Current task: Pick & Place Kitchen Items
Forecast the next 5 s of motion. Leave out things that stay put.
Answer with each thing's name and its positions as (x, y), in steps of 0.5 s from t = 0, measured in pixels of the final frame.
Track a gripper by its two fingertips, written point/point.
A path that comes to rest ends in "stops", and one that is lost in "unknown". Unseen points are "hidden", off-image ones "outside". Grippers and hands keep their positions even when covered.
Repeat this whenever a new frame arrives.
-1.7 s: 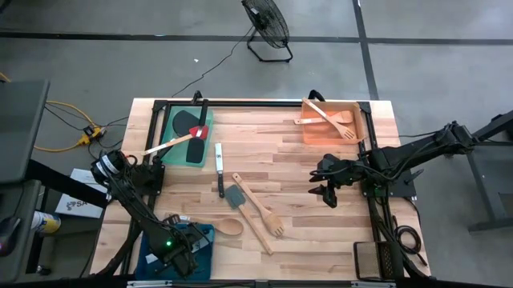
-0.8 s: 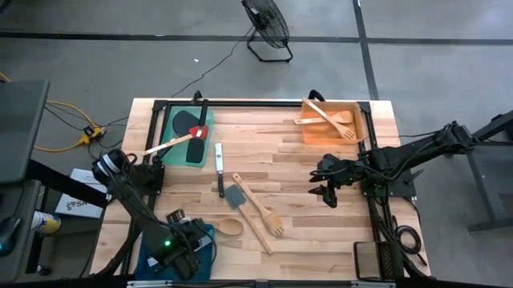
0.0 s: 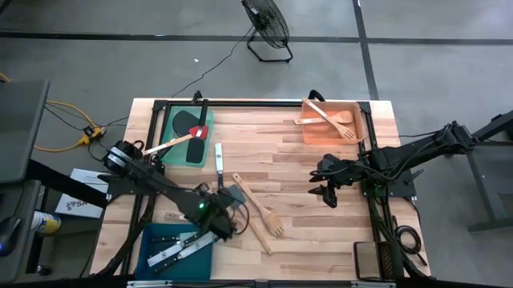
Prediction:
robot's left gripper: (220, 203)/(223, 207) (236, 188)/(240, 192) (236, 176)/(240, 180) (229, 169)/(236, 173) (224, 168)/(235, 173) (217, 169)/(228, 174) (218, 185)/(224, 196) (226, 209)/(225, 222) (226, 214)/(223, 231) (225, 216)/(222, 235) (227, 217)/(223, 236)

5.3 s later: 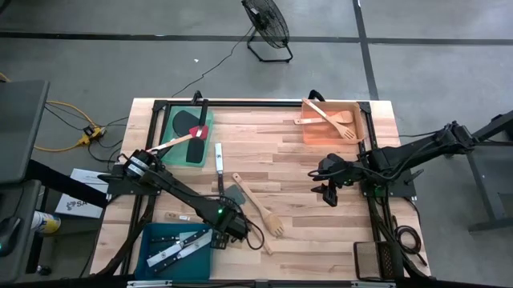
wooden spoon: (207, 223) (207, 223) (207, 222) hidden hidden (263, 189) (289, 176) (295, 177) (302, 178) (305, 178) (307, 177)
robot's left gripper: (226, 218)/(223, 235) (227, 219)/(224, 233) (230, 220)/(227, 234) (233, 211)/(230, 226) (251, 195)/(248, 210) (271, 177)/(269, 192) (297, 169)/(295, 185) (309, 169)/(306, 186) (312, 169)/(309, 187) stops
robot's right gripper: (311, 190)/(313, 181) (311, 190)/(313, 181) (311, 190)/(313, 181) (311, 190)/(313, 181) (302, 191)/(303, 181) (297, 193)/(299, 183) (291, 194)/(292, 183) (289, 186)/(291, 176) (287, 187)/(289, 168) (286, 183)/(286, 172) (286, 180)/(286, 174)

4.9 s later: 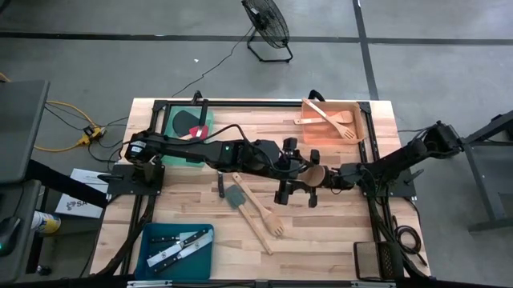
wooden spoon: (306, 178) (309, 173) (307, 163) (308, 146) (318, 124) (326, 116) stops
robot's left gripper: (314, 168)/(312, 186) (313, 162)/(311, 183) (290, 151)/(291, 172) (263, 162)/(266, 181) (253, 176)/(256, 196) (249, 184)/(253, 203) (248, 185)/(252, 204) (248, 185)/(252, 204) (248, 185)/(252, 204) (245, 183)/(249, 201) (247, 189)/(245, 207)
robot's right gripper: (286, 180)/(286, 174) (286, 179)/(286, 174) (290, 170)/(292, 166) (304, 149)/(306, 145) (320, 126)/(323, 123) (335, 122)/(338, 120) (339, 126)/(341, 123) (340, 127)/(343, 123) (339, 129)/(344, 124) (327, 134)/(332, 130) (322, 148)/(325, 143)

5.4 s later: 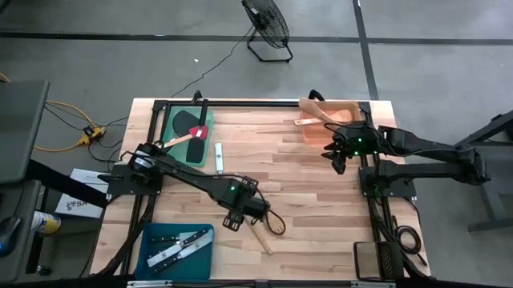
gray spatula with wooden handle: (248, 218) (248, 218) (248, 218) (248, 218) (249, 218) (249, 218) (249, 218) (250, 216) (249, 221) (240, 204) (226, 172)
robot's left gripper: (249, 197)/(243, 213) (247, 202)/(237, 214) (250, 204)/(239, 216) (243, 205)/(235, 215) (243, 203)/(237, 208) (243, 204)/(238, 209) (242, 204)/(238, 209) (240, 210)/(238, 212) (241, 216)/(239, 218) (246, 201)/(245, 205) (228, 158)/(230, 161)

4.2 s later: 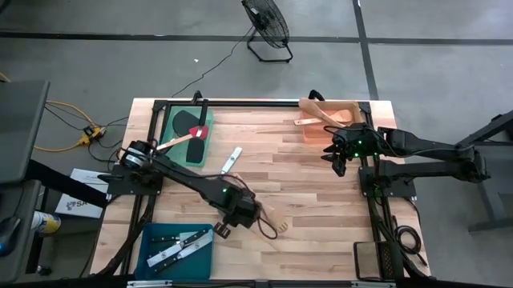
gray spatula with wooden handle: (248, 224) (234, 191) (221, 159) (205, 135) (194, 126) (190, 124) (191, 129) (190, 132) stops
robot's left gripper: (241, 218)/(240, 221) (246, 188)/(246, 191) (214, 149)/(217, 152) (196, 143)/(199, 144) (182, 137)/(185, 138) (184, 136)/(186, 136) (184, 142)/(187, 142) (184, 145)/(190, 146) (192, 143)/(198, 146) (211, 155)/(216, 159) (214, 164)/(222, 170)

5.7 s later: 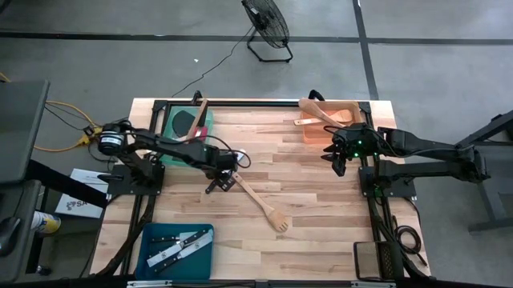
black-handled knife: (225, 171) (225, 170) (222, 184) (219, 198) (213, 213) (196, 233) (189, 239) (186, 243) (187, 249) stops
robot's left gripper: (216, 173)/(224, 180) (217, 176)/(220, 179) (219, 176)/(221, 179) (218, 183)/(219, 186) (201, 216)/(200, 220) (181, 236)/(181, 240) (174, 247)/(175, 251) (167, 253)/(168, 256) (168, 250)/(170, 257) (170, 250)/(175, 259) (197, 233)/(199, 243)
robot's right gripper: (321, 157)/(323, 151) (321, 157)/(323, 151) (321, 157)/(323, 151) (321, 159)/(323, 154) (321, 160)/(323, 155) (321, 160)/(323, 155) (321, 160)/(323, 155) (321, 160)/(323, 155) (315, 162)/(317, 157) (303, 178)/(303, 170) (285, 195)/(284, 182)

